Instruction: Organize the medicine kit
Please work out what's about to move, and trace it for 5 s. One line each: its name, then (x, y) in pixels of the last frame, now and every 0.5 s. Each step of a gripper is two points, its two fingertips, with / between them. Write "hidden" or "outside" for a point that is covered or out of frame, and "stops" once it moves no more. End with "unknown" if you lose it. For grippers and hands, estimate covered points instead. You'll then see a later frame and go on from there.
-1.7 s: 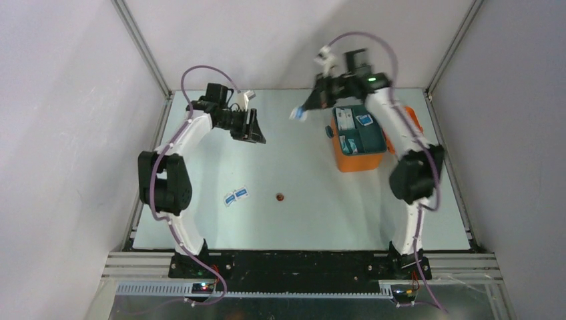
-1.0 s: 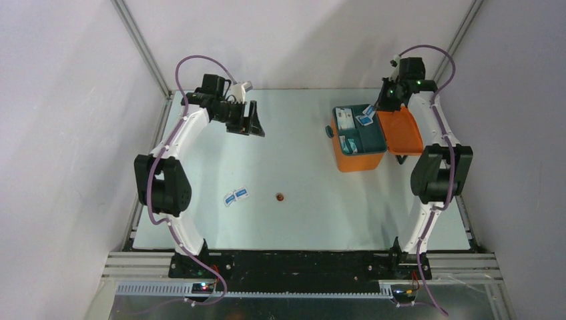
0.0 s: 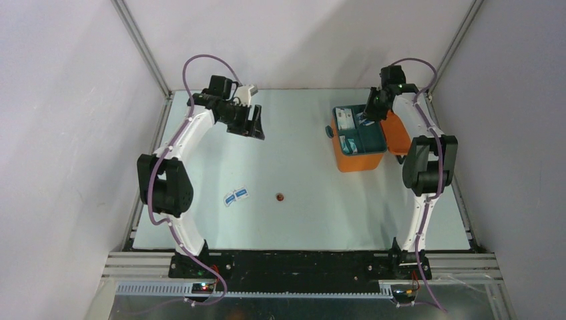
blue and white sachet: (235, 196) (235, 196) (235, 196) (235, 196) (235, 196) (235, 197) (236, 200) (245, 180) (259, 151) (274, 127) (278, 119)
robot's left gripper: (249, 135)/(264, 137) (241, 152)/(257, 155) (223, 173)/(235, 177) (221, 188)/(228, 192) (220, 194)/(227, 198) (223, 198)/(227, 201) (226, 200)/(226, 200) (231, 169)/(231, 169) (249, 144)/(249, 144) (263, 133)/(263, 133) (268, 124)/(268, 124)
robot's right gripper: (362, 118)/(365, 119) (366, 106)/(372, 108) (314, 112)/(318, 110) (313, 115)/(317, 114) (314, 116)/(318, 114) (315, 115)/(319, 114) (314, 118)/(317, 117) (313, 117)/(317, 116) (293, 113)/(301, 112) (286, 114)/(289, 117) (284, 117)/(285, 119)

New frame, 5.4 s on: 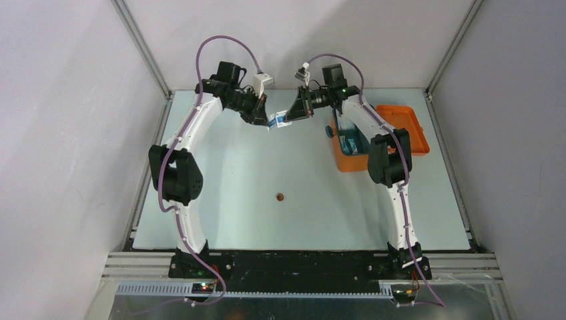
blue and white sachet: (279, 119) (293, 115) (358, 112) (367, 115) hidden hidden (366, 134) stops
robot's left gripper: (268, 123)/(269, 124) (260, 129)/(267, 135) (260, 132)/(268, 137) (261, 132)/(268, 137) (260, 137)/(268, 141) (260, 136)/(269, 141) (261, 138)/(270, 142) (253, 142)/(264, 145) (244, 137)/(257, 137) (242, 141)/(255, 140) (236, 140)/(249, 138)
robot's right gripper: (283, 121)/(283, 121) (296, 116)/(296, 116) (362, 108)/(362, 108) (374, 116)/(374, 116) (369, 113)/(369, 113) (369, 121)/(372, 117) (365, 133)/(374, 121) (309, 151)/(311, 141) (300, 191)/(296, 181) (293, 194)/(286, 183) (283, 199)/(278, 189)

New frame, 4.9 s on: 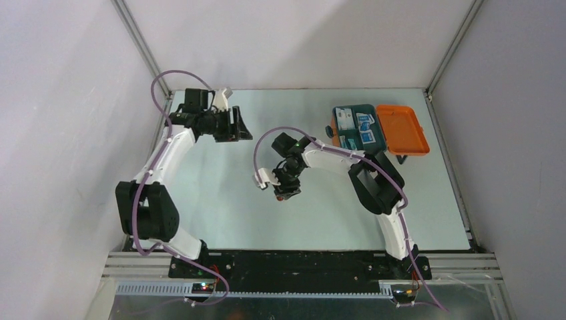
small round red-brown tin: (279, 197) hidden hidden hidden hidden hidden (349, 136) stops
robot's left gripper: (239, 139)/(251, 137) (233, 142)/(246, 139) (233, 141)/(246, 138) (235, 141)/(246, 138) (235, 137)/(248, 135) (236, 137)/(249, 136) (241, 131)/(254, 131) (246, 122)/(259, 122) (239, 139)/(252, 143) (239, 140)/(253, 145) (246, 138)/(259, 143)
robot's right gripper: (285, 199)/(279, 188) (279, 200)/(275, 192) (278, 198)/(276, 194) (293, 162)/(293, 157) (348, 128)/(352, 126) (347, 134)/(359, 131) (391, 127)/(410, 134) (409, 152)/(418, 171) (414, 136)/(417, 154) (415, 128)/(414, 142) (399, 124)/(404, 132)

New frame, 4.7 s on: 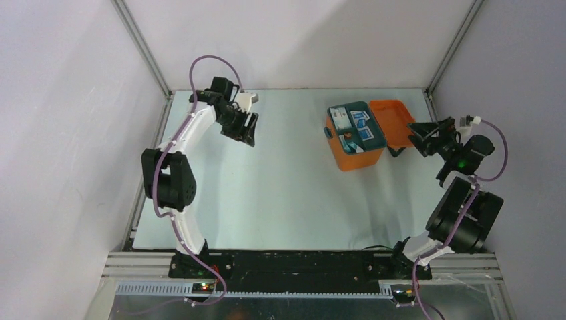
orange medicine box with hinged lid: (371, 133) (371, 133) (371, 133) (371, 133) (371, 133) (368, 134) (359, 140) (337, 157) (322, 171) (314, 181) (314, 181)
blue and white sachet: (358, 116) (357, 116) (357, 116) (357, 116) (357, 116) (352, 123) (340, 138) (321, 152) hidden hidden hidden
blue and white sachet: (364, 132) (363, 132) (363, 132) (363, 132) (363, 132) (361, 137) (353, 151) (335, 166) hidden hidden hidden
small round red-brown tin: (348, 135) (347, 135) (347, 135) (347, 135) (347, 135) (345, 144) (340, 162) (321, 178) hidden hidden hidden
robot's left gripper: (241, 140)/(254, 145) (249, 137)/(261, 141) (244, 141)/(257, 147) (237, 144)/(250, 151) (237, 145)/(251, 152) (237, 147)/(251, 155) (244, 147)/(257, 153) (253, 148)/(265, 152) (256, 148)/(267, 153) (248, 150)/(259, 151) (243, 147)/(255, 146)
robot's right gripper: (408, 123)/(409, 135) (403, 126)/(412, 138) (407, 132)/(415, 148) (408, 130)/(414, 145) (399, 133)/(404, 148) (400, 133)/(404, 138) (395, 131)/(398, 132) (364, 151)/(369, 147) (347, 195)/(352, 171) (349, 192)/(353, 163) (330, 155)/(343, 140)

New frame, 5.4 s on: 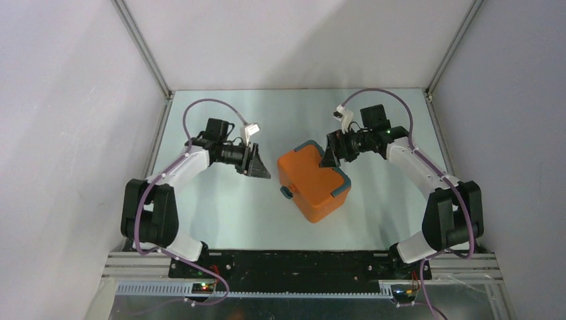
robot's left gripper: (264, 173)/(270, 175) (286, 154)/(288, 157) (270, 123)/(282, 123) (261, 163)/(269, 153) (288, 177)/(291, 173) (294, 174)/(296, 171) (294, 174)/(295, 171) (289, 167)/(294, 164) (285, 177)/(290, 174) stops
robot's right gripper: (320, 165)/(332, 158) (326, 164)/(339, 162) (338, 158)/(350, 158) (328, 165)/(341, 165) (326, 165)/(338, 167) (327, 165)/(339, 167) (326, 164)/(338, 167) stops

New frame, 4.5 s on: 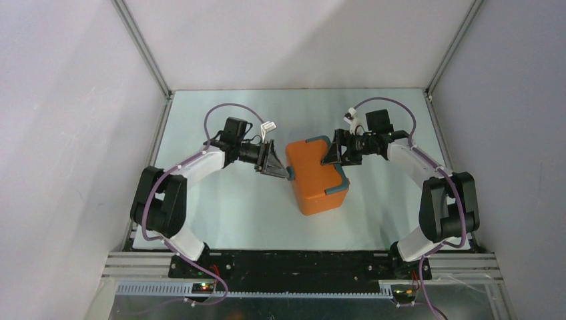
robot's left gripper: (286, 176)/(289, 175) (287, 173)/(291, 172) (288, 173)/(290, 171) (289, 172)/(293, 170) (288, 174)/(292, 172) (290, 175)/(293, 173) (295, 174)/(296, 172) (281, 162)/(285, 158) (289, 176)/(289, 176) (295, 170)/(295, 170) (297, 175)/(297, 175)

